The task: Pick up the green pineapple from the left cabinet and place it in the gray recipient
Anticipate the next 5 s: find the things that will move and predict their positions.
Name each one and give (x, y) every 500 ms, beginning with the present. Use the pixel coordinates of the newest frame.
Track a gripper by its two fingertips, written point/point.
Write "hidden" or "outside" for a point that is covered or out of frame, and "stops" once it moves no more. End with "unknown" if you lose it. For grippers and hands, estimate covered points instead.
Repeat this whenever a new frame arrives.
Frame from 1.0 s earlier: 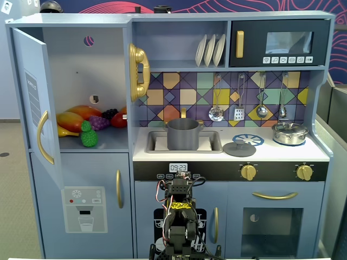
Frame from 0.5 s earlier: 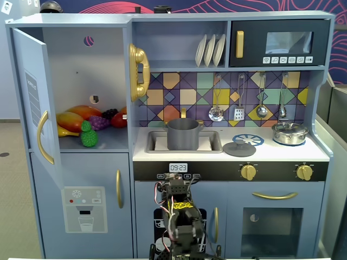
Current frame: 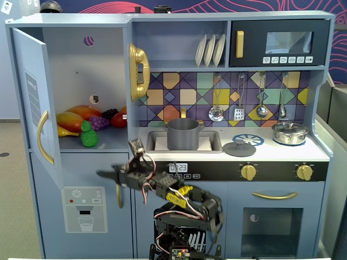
green toy pineapple: (88, 134) (88, 134) (88, 134) (87, 134) (97, 120) (155, 95) hidden hidden (187, 127) hidden hidden
black robot gripper: (96, 173)/(98, 172) (89, 149)/(110, 141) (82, 145)/(104, 136) (78, 141)/(93, 134) (84, 124)/(105, 119) (145, 98)/(162, 96) (172, 108)/(189, 109) (171, 108)/(200, 118) (173, 149)/(200, 153) (178, 178)/(182, 178) (179, 178)/(182, 178)

